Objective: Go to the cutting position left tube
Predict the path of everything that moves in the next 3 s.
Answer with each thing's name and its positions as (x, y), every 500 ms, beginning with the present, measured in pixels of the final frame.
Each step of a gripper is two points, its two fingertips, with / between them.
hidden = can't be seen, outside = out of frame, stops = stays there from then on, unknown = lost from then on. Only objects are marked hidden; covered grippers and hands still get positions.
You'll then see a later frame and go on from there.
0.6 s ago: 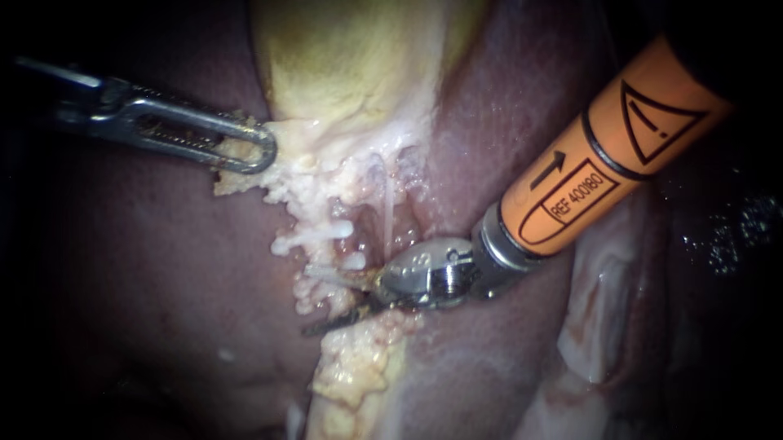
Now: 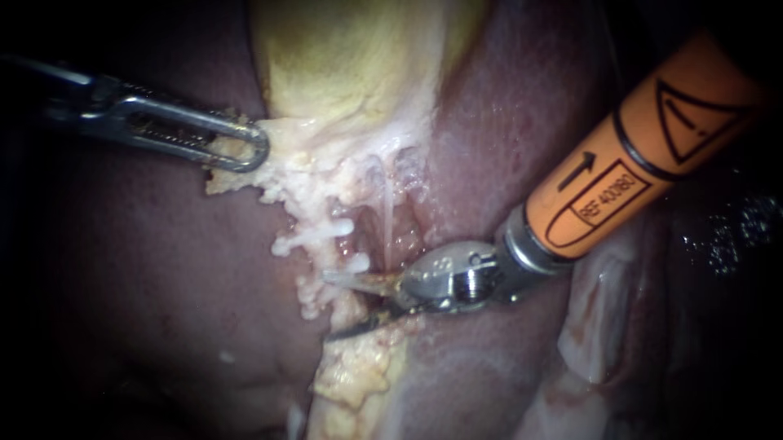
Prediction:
pale tissue tube with white clips: (325, 254) (322, 257) (319, 259) (315, 260) (309, 263) (304, 265) (300, 268)
right gripper: (324, 276)/(324, 339) (329, 256)/(328, 321) (331, 248)/(323, 312) (323, 256)/(304, 317) (300, 260)/(285, 323) (265, 266)/(261, 329) (231, 271)/(236, 335)

